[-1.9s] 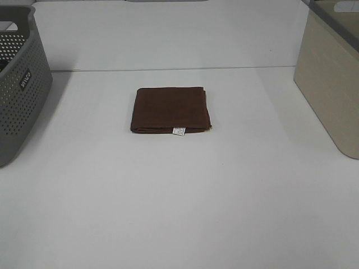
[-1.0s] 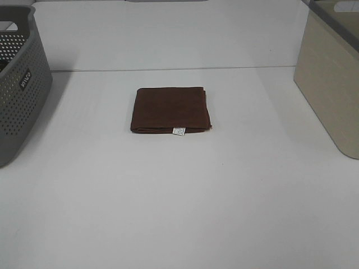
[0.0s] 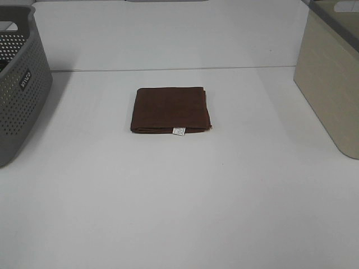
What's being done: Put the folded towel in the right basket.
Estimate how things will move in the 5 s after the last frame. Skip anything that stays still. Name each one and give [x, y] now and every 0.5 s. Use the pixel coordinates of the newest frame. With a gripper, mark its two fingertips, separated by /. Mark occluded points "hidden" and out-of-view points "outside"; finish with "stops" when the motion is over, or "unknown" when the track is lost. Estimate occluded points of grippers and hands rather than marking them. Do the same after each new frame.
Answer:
black robot gripper: outside outside outside outside outside outside outside [255, 24]/[282, 29] [221, 69]/[245, 75] [197, 102]/[218, 110] [190, 107]/[205, 112]

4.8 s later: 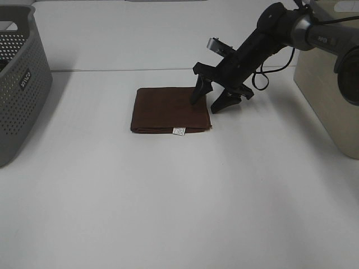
folded brown towel: [171, 110] [167, 110] [184, 70] [205, 27] [275, 3] [336, 14] hidden hidden hidden hidden hidden
black robot gripper: [192, 104]/[213, 113] [187, 110]/[194, 111] [198, 59]/[202, 59] [209, 7]/[212, 8] outside outside outside outside outside outside outside

